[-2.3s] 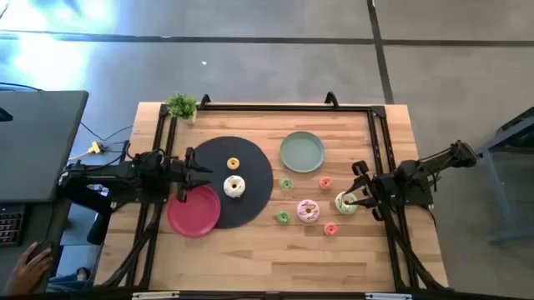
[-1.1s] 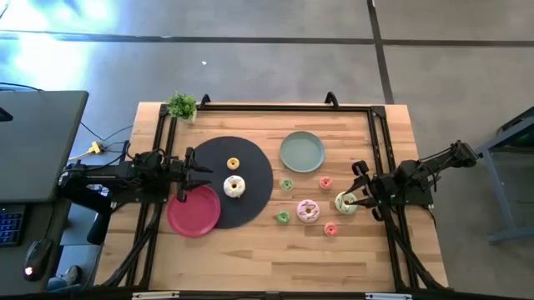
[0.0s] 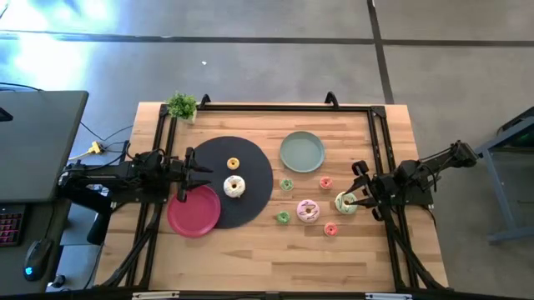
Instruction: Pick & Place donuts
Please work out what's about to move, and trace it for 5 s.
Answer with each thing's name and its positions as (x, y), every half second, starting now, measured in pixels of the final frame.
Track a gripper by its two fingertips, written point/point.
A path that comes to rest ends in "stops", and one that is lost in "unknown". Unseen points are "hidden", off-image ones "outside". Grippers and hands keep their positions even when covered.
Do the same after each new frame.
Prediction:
robot's left gripper: (213, 174)/(211, 183) (213, 174)/(211, 183) (213, 174)/(211, 183) (213, 174)/(211, 183) (213, 174)/(211, 183) (213, 174)/(211, 183) (213, 172)/(212, 180) (215, 180)/(213, 187) (218, 175)/(217, 182) (221, 172)/(222, 178) (230, 172)/(232, 178)

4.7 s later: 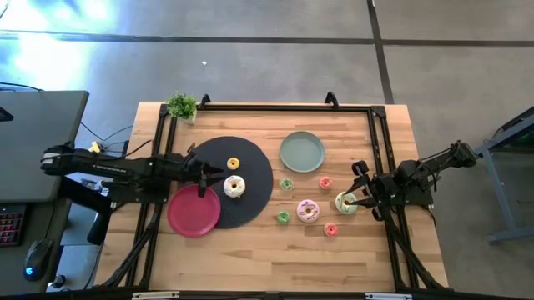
large white donut: (234, 186) (234, 186) (234, 186) (235, 186) (231, 185) (214, 190) (202, 196) stops
robot's left gripper: (225, 171)/(226, 178) (230, 175)/(233, 182) (228, 176)/(231, 182) (229, 179)/(232, 183) (229, 179)/(229, 179) (202, 180)/(202, 181) (196, 192)/(197, 192) (195, 193)/(200, 197) (201, 184)/(206, 191) (218, 173)/(223, 182) (224, 175)/(229, 184)
robot's right gripper: (349, 204)/(345, 195) (348, 201)/(344, 192) (347, 199)/(344, 191) (338, 178)/(338, 170) (339, 176)/(340, 168) (339, 176)/(340, 168) (339, 177)/(339, 168) (339, 174)/(340, 166) (340, 170)/(341, 162) (326, 173)/(328, 165) (310, 203)/(308, 191)

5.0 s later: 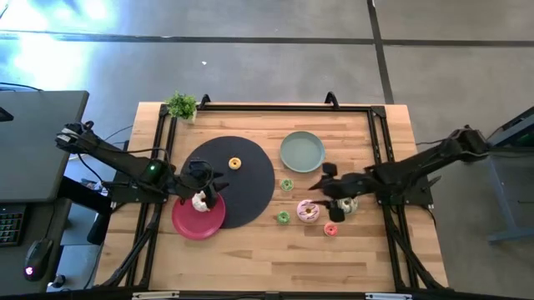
large pink donut: (308, 211) (308, 211) (307, 211) (266, 201) (224, 210) (214, 211) stops
robot's left gripper: (224, 175)/(229, 184) (224, 175)/(229, 184) (224, 175)/(229, 184) (221, 163)/(227, 172) (213, 148)/(221, 156) (214, 150)/(222, 158) (215, 151)/(222, 159) (216, 154)/(223, 162) stops
robot's right gripper: (310, 203)/(308, 191) (309, 212)/(308, 199) (306, 208)/(306, 204) (268, 191)/(269, 189) (221, 207)/(221, 205) (213, 208)/(213, 205) (214, 208)/(214, 199) (213, 212)/(212, 201) (257, 198)/(255, 190) (322, 190)/(321, 183) (345, 200)/(345, 189)

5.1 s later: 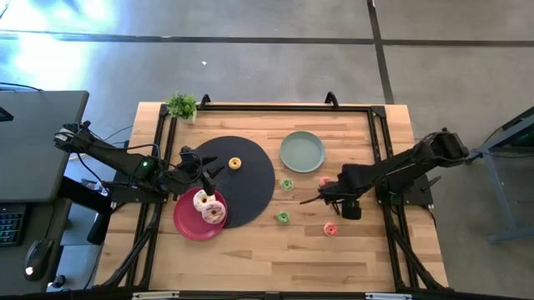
large pale green donut: hidden hidden hidden hidden (224, 205) (218, 210) (212, 215) (209, 216) (209, 216) (206, 216) (201, 217)
robot's left gripper: (218, 157)/(224, 166) (218, 156)/(224, 165) (219, 157)/(225, 166) (215, 151)/(223, 159) (206, 137)/(215, 145) (209, 140)/(217, 148) (222, 162)/(226, 172) (203, 195)/(209, 201) (203, 208)/(209, 213) (203, 213)/(204, 214) (194, 216)/(195, 217)
robot's right gripper: (349, 200)/(349, 189) (348, 202)/(349, 192) (335, 196)/(336, 193) (271, 184)/(271, 183) (225, 200)/(225, 199) (207, 218)/(207, 215) (210, 215)/(210, 210) (210, 212)/(211, 206) (210, 211)/(211, 205) (211, 216)/(210, 210) (209, 221)/(209, 209)

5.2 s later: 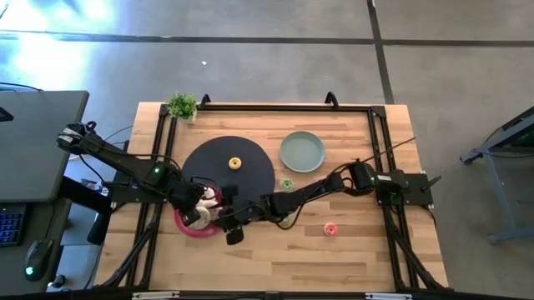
small green donut: (286, 184) hidden (286, 184) (286, 184) hidden hidden hidden hidden hidden (308, 149) (308, 149)
robot's left gripper: (193, 213)/(193, 213) (185, 210)/(188, 216) (185, 211)/(189, 219) (216, 182)/(220, 191) (232, 165)/(237, 173) (239, 163)/(243, 170) stops
robot's right gripper: (211, 221)/(210, 209) (238, 192)/(236, 181) (287, 157)/(285, 146) (299, 175)/(297, 166) (289, 191)/(287, 183) (288, 194)/(286, 185) (286, 185)/(286, 184) (297, 156)/(297, 155) (308, 145)/(309, 143) (307, 154)/(310, 146) (326, 181)/(327, 173)

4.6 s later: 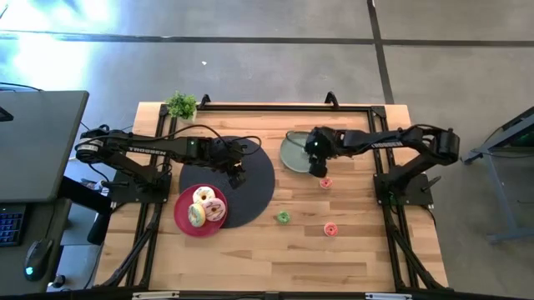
small red donut: (325, 182) hidden hidden hidden (306, 170) (310, 156) (310, 156) (311, 157) (312, 158) hidden hidden
robot's right gripper: (310, 159)/(312, 150) (324, 182)/(326, 174) (325, 181)/(326, 175) (322, 179)/(322, 179) (308, 161)/(308, 161) (313, 150)/(313, 149) (313, 151)/(313, 151) (313, 153)/(314, 153) (313, 157)/(315, 155) (303, 160)/(306, 154) (297, 180)/(298, 173)

